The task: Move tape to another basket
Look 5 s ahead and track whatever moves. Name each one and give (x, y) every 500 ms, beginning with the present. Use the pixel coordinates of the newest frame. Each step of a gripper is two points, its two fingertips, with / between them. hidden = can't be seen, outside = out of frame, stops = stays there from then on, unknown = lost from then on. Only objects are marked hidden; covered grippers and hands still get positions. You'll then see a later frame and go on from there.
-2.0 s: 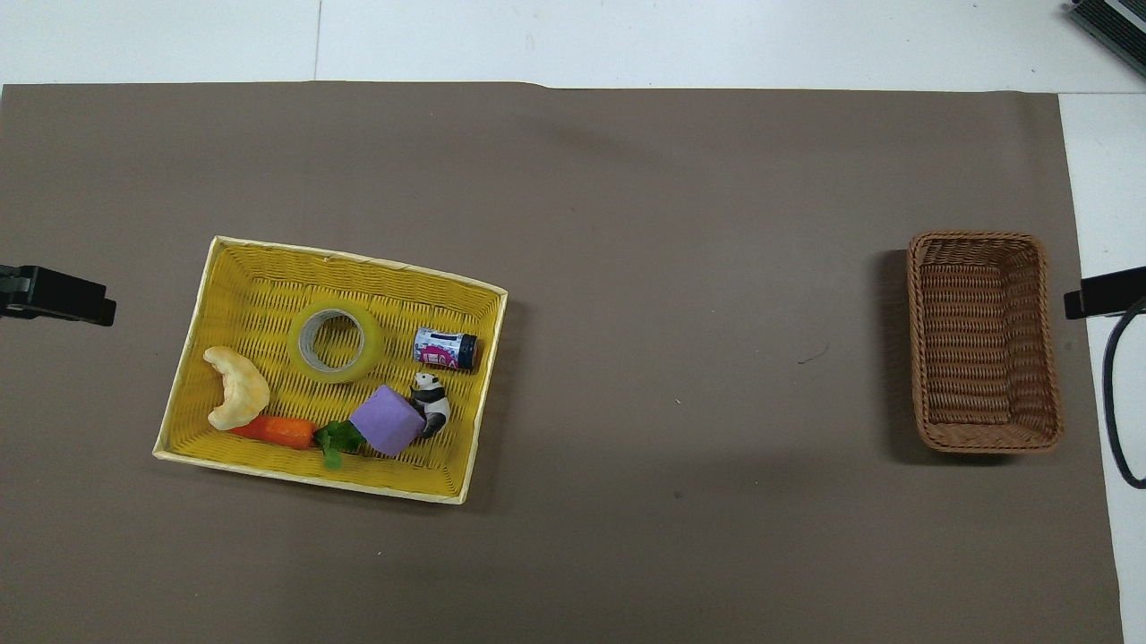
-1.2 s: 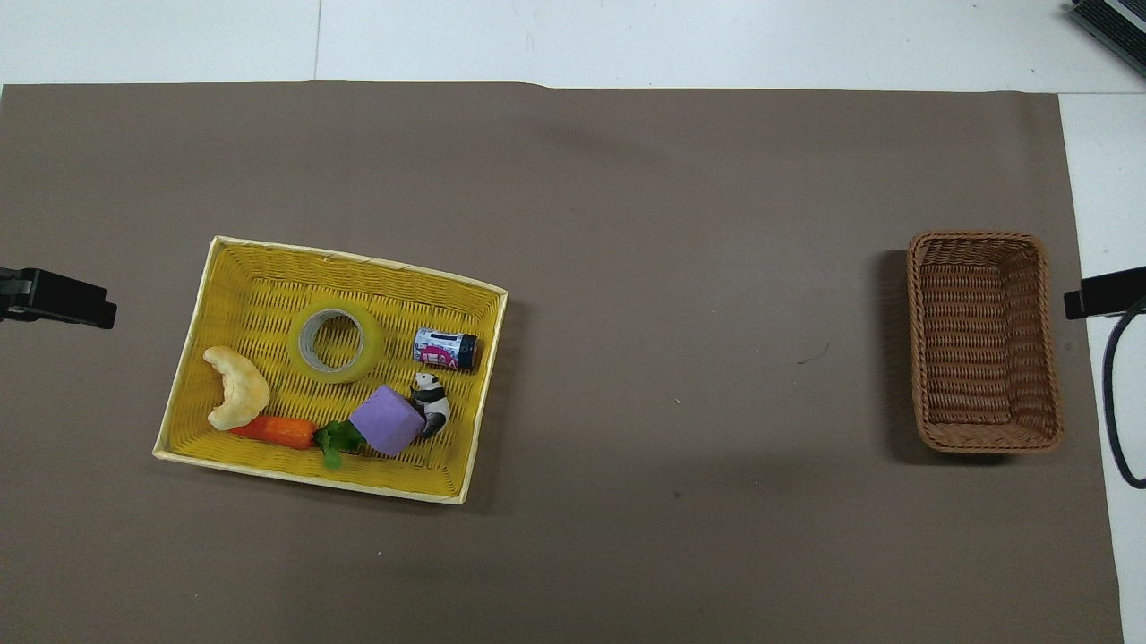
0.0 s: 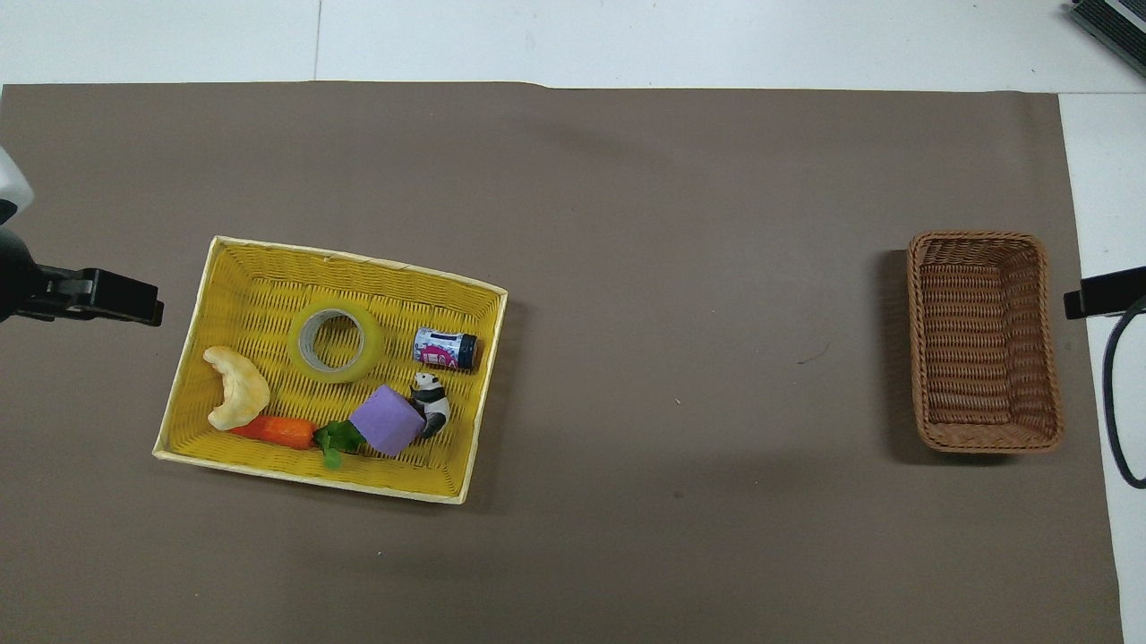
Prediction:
yellow tape roll: (335, 340) (335, 340) (335, 340) (335, 340) (335, 340) (318, 325) (369, 316) (483, 327) (559, 317) (549, 284) (586, 265)
robot's left gripper: (151, 311)/(49, 308) (205, 312)/(117, 311) (256, 321)/(181, 323) (330, 332)/(270, 335) (311, 344)/(297, 344) (287, 330)/(271, 330) (338, 323)/(322, 327) (456, 334)/(440, 336) (545, 322)/(531, 325) (525, 297)/(511, 302) (550, 270)/(536, 277)
robot's right gripper: outside/(1076, 305) outside/(1076, 305) outside/(1076, 305) outside/(1076, 305) outside/(1076, 305) outside/(1076, 305) outside/(1076, 305) outside/(1076, 305) outside/(1076, 305) (1139, 305)/(1037, 310) (917, 288)/(829, 287)

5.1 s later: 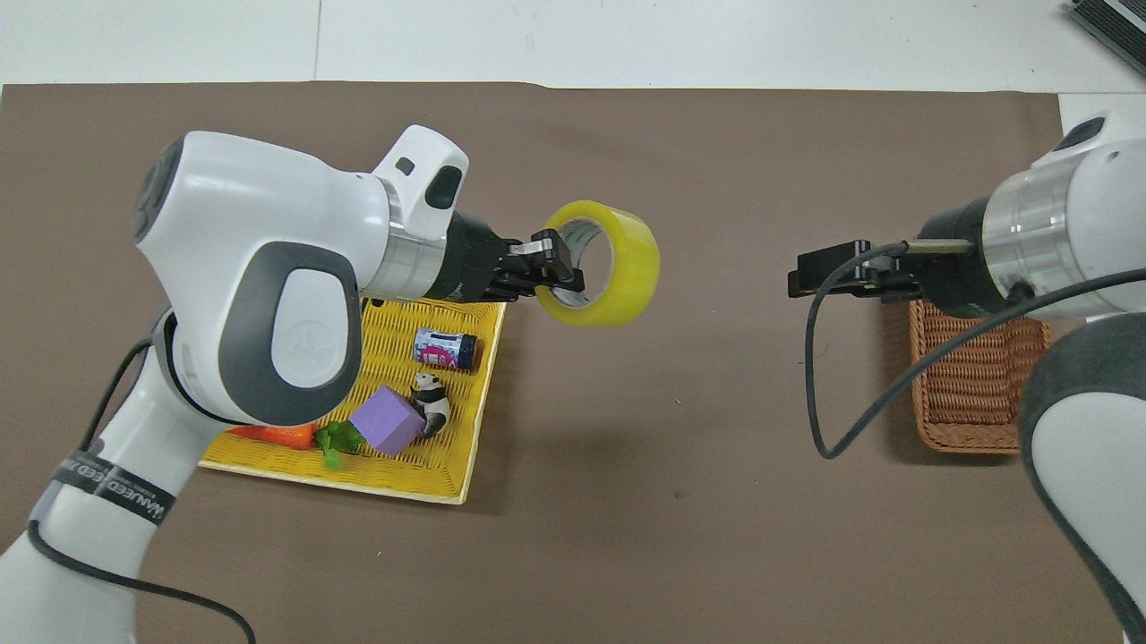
yellow tape roll: (598, 263) (671, 286) (712, 290) (745, 278) (792, 276) (858, 276) (928, 291) (995, 286) (992, 290) (982, 305) (973, 319)
robot's left gripper: (573, 276)/(559, 282) (646, 297)/(630, 303) (687, 298)/(670, 304) (702, 282)/(683, 290) (697, 238)/(634, 282) (516, 220)/(457, 267) (346, 230)/(273, 256) (223, 280)/(133, 276) (159, 301)/(64, 298) (146, 302)/(54, 302) (142, 304)/(49, 300)
robot's right gripper: (885, 291)/(799, 285) (800, 294)/(731, 276) (777, 269)/(712, 258) (754, 272)/(720, 267) (753, 274)/(751, 274) (820, 278)/(820, 278) (891, 301)/(891, 301) (974, 302)/(974, 302) (975, 302)/(975, 302) (965, 318)/(965, 318) (973, 323)/(955, 335)

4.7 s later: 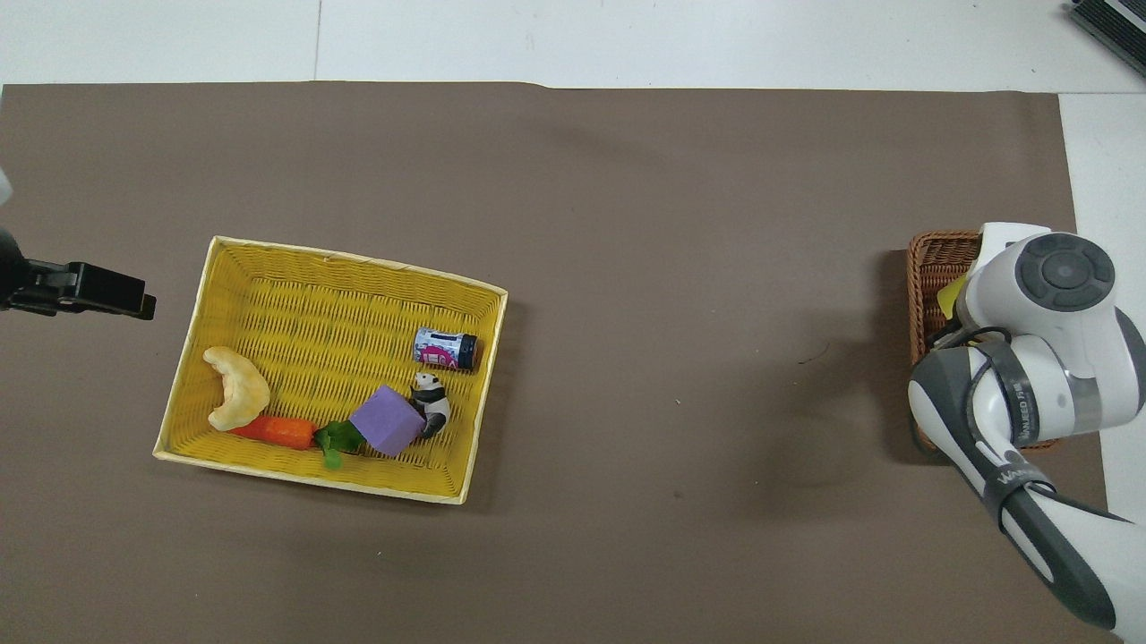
yellow tape roll: (978, 311) (969, 325) stops
robot's left gripper: (144, 306)/(51, 303) (133, 305)/(37, 300) (119, 311)/(19, 304) stops
robot's right gripper: (965, 325)/(963, 327) (992, 312)/(951, 338) (995, 305)/(922, 335) (948, 314)/(867, 322) (959, 306)/(871, 293) (1105, 300)/(998, 274) (1116, 307)/(1010, 279) (1125, 319)/(1017, 295) (1130, 329)/(1021, 307) stops

